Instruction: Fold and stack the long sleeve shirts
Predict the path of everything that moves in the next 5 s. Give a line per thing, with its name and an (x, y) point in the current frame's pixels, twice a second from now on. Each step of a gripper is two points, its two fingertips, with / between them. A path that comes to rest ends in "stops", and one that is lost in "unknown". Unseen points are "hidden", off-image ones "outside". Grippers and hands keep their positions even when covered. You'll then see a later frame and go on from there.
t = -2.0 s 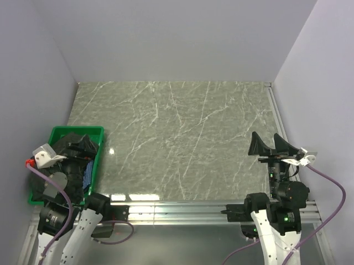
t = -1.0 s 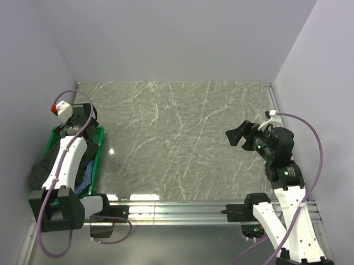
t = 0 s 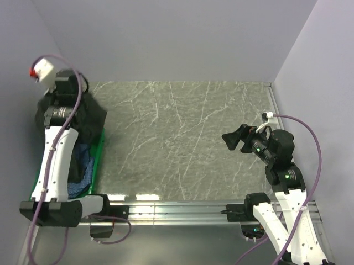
dark pinstriped long sleeve shirt: (72, 127) (150, 78) (178, 133) (184, 145) (184, 145) (188, 144) (190, 136) (185, 128) (141, 138) (133, 146) (132, 148)
robot's left gripper: (67, 93)/(67, 93) (163, 33)/(163, 33) (158, 106)/(174, 108) (136, 146)/(152, 142) (158, 141)/(172, 136) (169, 145)/(172, 143) (157, 116)/(157, 116) (141, 88)/(141, 88) (129, 94)/(129, 94) (121, 114)/(121, 114) (115, 113)/(115, 113)
robot's right gripper: (223, 135)/(238, 135) (224, 134)/(240, 134) (225, 135)/(240, 135) (205, 138)/(220, 140) (196, 135)/(210, 140) (208, 133)/(208, 133) (238, 118)/(238, 118) (234, 96)/(234, 96) (197, 131)/(210, 128) (159, 176)/(168, 166) (148, 183)/(151, 178)

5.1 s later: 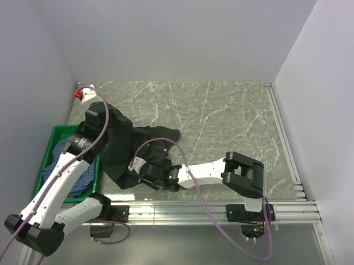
dark pinstriped long sleeve shirt: (132, 148) (139, 150) (146, 153) (150, 154) (148, 154) (148, 154) (148, 154) (151, 152) (157, 148) (160, 146) (161, 145)
robot's left gripper: (113, 112)/(113, 112) (69, 74)/(69, 74) (112, 54)/(113, 54) (149, 81)/(165, 77) (100, 110)/(117, 102) (102, 134)/(119, 127) (102, 135)/(118, 127) (102, 135)/(118, 127) (102, 135)/(119, 127) (106, 136)/(122, 129) (107, 138)/(123, 131)
robot's right gripper: (150, 180)/(151, 180) (155, 162)/(155, 162) (187, 143)/(187, 143) (192, 140)/(204, 138) (149, 165)/(158, 160) (142, 167)/(152, 166) (141, 165)/(150, 166) (145, 166)/(145, 166) (184, 103)/(184, 103) (192, 105)/(205, 106) (193, 154)/(201, 154)

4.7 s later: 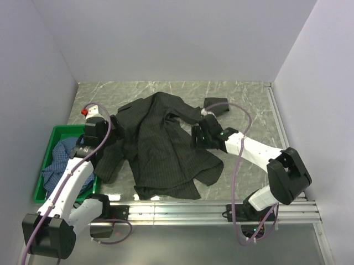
dark pinstriped long sleeve shirt: (160, 146) (161, 144) (164, 140) (165, 139) (167, 137) (171, 134) (172, 134) (174, 134) (175, 135) (175, 135) (172, 135)
robot's left gripper: (107, 137)/(123, 130) (106, 138)/(123, 131) (107, 139)/(123, 131) (98, 139)/(115, 130) (96, 141)/(113, 132) (104, 143)/(120, 134) (114, 151)/(129, 143) (127, 165)/(138, 155) (125, 166)/(136, 157) (127, 158)/(128, 157) (122, 149)/(122, 149)
robot's right gripper: (191, 145)/(202, 145) (197, 149)/(201, 150) (214, 124)/(221, 127) (163, 167)/(176, 161) (188, 166)/(196, 164) (208, 155)/(218, 156) (205, 147)/(219, 148) (196, 155)/(211, 154) (194, 160)/(208, 158) (194, 171)/(206, 167) (193, 176)/(205, 171)

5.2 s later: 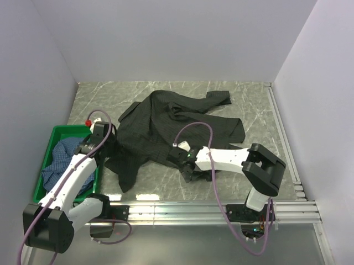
dark pinstriped long sleeve shirt: (171, 135) (168, 134) (164, 125) (167, 104) (172, 92) (179, 87) (172, 105) (182, 135) (181, 138) (180, 141) (180, 141)
robot's left gripper: (120, 148)/(120, 148) (116, 140)/(116, 140) (111, 107)/(111, 107) (98, 40)/(98, 40) (101, 29)/(101, 29) (125, 30)/(125, 30) (125, 107)/(125, 107) (119, 148)/(119, 148) (106, 152)/(114, 145) (117, 138)/(129, 130) (127, 150)/(137, 140)
robot's right gripper: (191, 178)/(201, 172) (197, 177)/(198, 176) (203, 147)/(203, 147) (242, 86)/(242, 86) (244, 70)/(244, 70) (246, 51)/(246, 51) (228, 123)/(228, 123) (214, 174)/(214, 174) (212, 171)/(222, 173) (235, 159)/(244, 168) (235, 161)/(240, 168)

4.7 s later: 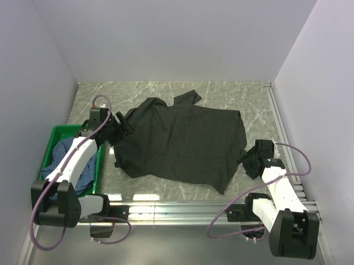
dark pinstriped long sleeve shirt: (180, 141) (180, 141) (184, 141) (183, 143) (183, 142) (185, 136) (185, 135) (185, 135) (185, 135) (185, 136) (188, 137)
robot's left gripper: (123, 139)/(135, 131) (128, 155)/(137, 144) (127, 154)/(134, 142) (122, 145)/(133, 133) (127, 150)/(139, 140) (133, 144)/(145, 134) (109, 127)/(126, 118) (94, 136)/(111, 126) stops
robot's right gripper: (238, 162)/(246, 172) (236, 163)/(237, 164) (249, 160)/(249, 160) (239, 150)/(245, 156) (234, 147)/(239, 153) (234, 126)/(243, 132) (164, 149)/(175, 142) (137, 180)/(142, 172) (136, 178)/(140, 171) (139, 171)/(139, 171) (139, 155)/(139, 155)

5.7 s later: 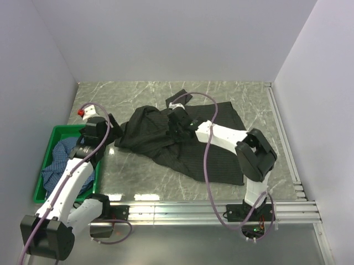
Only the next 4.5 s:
robot's left gripper: (102, 137)/(119, 129) (106, 143)/(123, 135) (103, 144)/(119, 134) (103, 144)/(119, 134) (105, 145)/(121, 136) (111, 148)/(126, 138) (119, 150)/(131, 140) (126, 141)/(126, 141) (125, 139)/(125, 139) (126, 137)/(126, 137)
robot's right gripper: (172, 138)/(177, 137) (147, 147)/(153, 139) (148, 154)/(151, 146) (148, 152)/(150, 145) (147, 154)/(149, 149) (147, 150)/(147, 150) (148, 146)/(148, 146) (149, 148)/(149, 148) (149, 151)/(149, 151) (148, 160)/(155, 145)

